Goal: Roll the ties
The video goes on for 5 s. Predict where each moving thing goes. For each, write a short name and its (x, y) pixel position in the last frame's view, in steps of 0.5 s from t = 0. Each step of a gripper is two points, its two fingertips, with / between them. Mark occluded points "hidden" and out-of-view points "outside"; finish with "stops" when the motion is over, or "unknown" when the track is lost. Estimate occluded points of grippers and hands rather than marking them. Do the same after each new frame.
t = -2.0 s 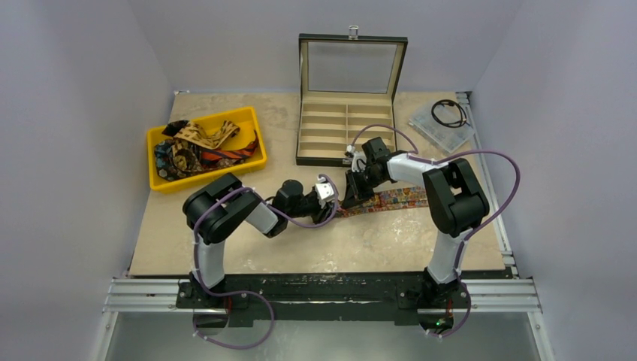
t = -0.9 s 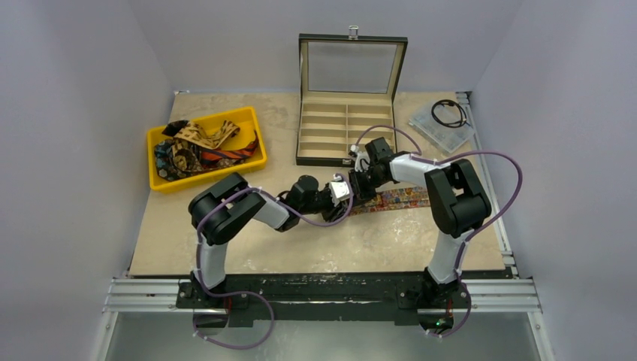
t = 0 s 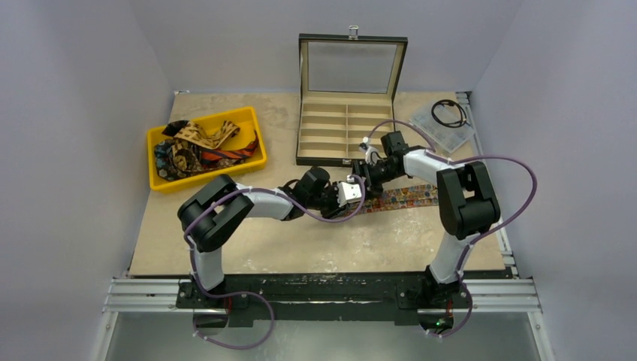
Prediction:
multicoloured patterned tie: (393, 199) (390, 199) (388, 199) (387, 199) (389, 199) (390, 198) (389, 198) (381, 198) (378, 199) stops
robot's left gripper: (343, 206)/(345, 214) (343, 206)/(345, 214) (329, 201)/(335, 218) (334, 200)/(338, 220) (347, 204)/(348, 215) (344, 207)/(344, 217) (343, 207)/(343, 216) (335, 207)/(336, 215) stops
robot's right gripper: (343, 200)/(352, 201) (344, 208)/(344, 208) (348, 214)/(348, 214) (348, 213)/(348, 213) (348, 214)/(348, 214) (347, 214)/(347, 214) (349, 201)/(351, 201) (350, 208)/(351, 208) (348, 213)/(351, 213) (337, 203)/(345, 204) (334, 209)/(334, 209)

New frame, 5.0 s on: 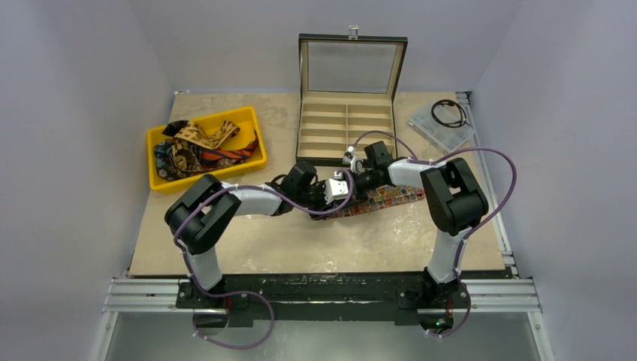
robot's right gripper: (335, 209)/(335, 209) (342, 211)/(342, 211) (342, 211)/(342, 211) (343, 213)/(346, 213) (347, 210)/(350, 210) (348, 211)/(350, 211) (340, 204)/(350, 204) (334, 208)/(335, 208) (342, 212)/(342, 212) (342, 212)/(342, 212) (340, 208)/(345, 207)

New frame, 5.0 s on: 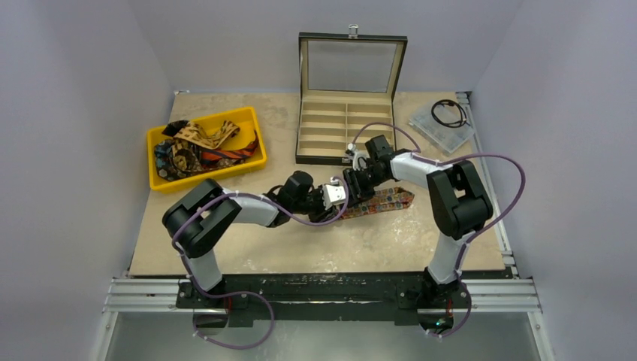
multicoloured patterned tie: (373, 203) (371, 203) (369, 203) (367, 201) (368, 200) (368, 203) (365, 209) stops
robot's left gripper: (333, 208)/(335, 216) (332, 207)/(334, 215) (332, 205)/(336, 217) (337, 200)/(342, 217) (342, 202)/(347, 213) (338, 206)/(341, 215) (335, 210)/(337, 219) stops

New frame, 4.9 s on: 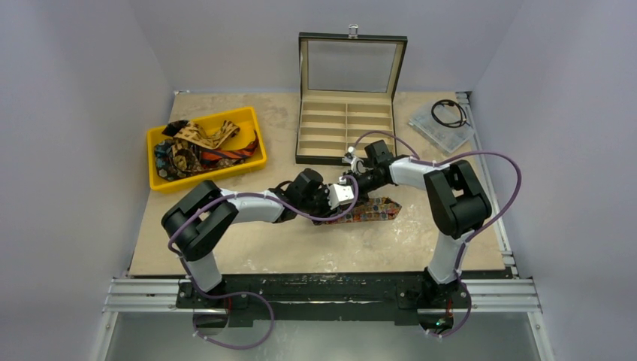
robot's right gripper: (335, 211)/(335, 211) (344, 215)/(344, 215) (346, 216)/(346, 216) (346, 216)/(346, 216) (346, 214)/(349, 214) (350, 213)/(351, 213) (346, 207)/(347, 207) (345, 203)/(353, 202) (338, 207)/(345, 208) stops

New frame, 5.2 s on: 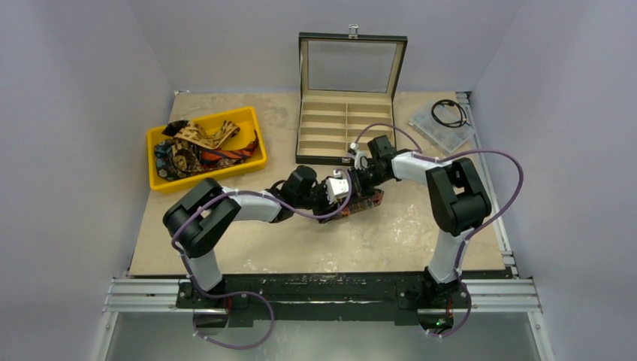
robot's right gripper: (344, 206)/(344, 206) (346, 206)/(346, 206) (346, 206)/(346, 206) (346, 206)/(346, 206) (346, 204)/(346, 204) (349, 212)/(352, 212) (351, 215)/(352, 215) (348, 216)/(349, 216) (347, 216)/(352, 216) (339, 204)/(347, 205) (337, 207)/(337, 207)

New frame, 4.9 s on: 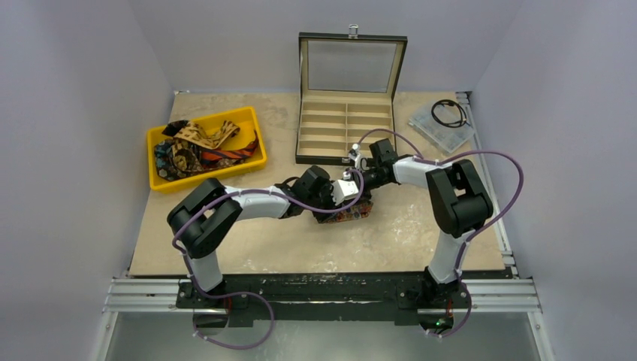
robot's left gripper: (331, 207)/(335, 216) (333, 204)/(338, 217) (335, 201)/(341, 218) (335, 199)/(342, 218) (341, 203)/(344, 213) (337, 202)/(340, 212) (337, 203)/(340, 213) (340, 201)/(344, 216) (344, 201)/(348, 215) (340, 203)/(343, 212) (340, 203)/(343, 213)
robot's right gripper: (336, 207)/(338, 207) (340, 208)/(340, 208) (344, 209)/(344, 209) (346, 209)/(346, 209) (346, 209)/(346, 209) (345, 203)/(355, 202) (342, 205)/(342, 205) (346, 206)/(346, 206) (348, 209)/(348, 209) (348, 205)/(356, 205) (346, 203)/(359, 210)

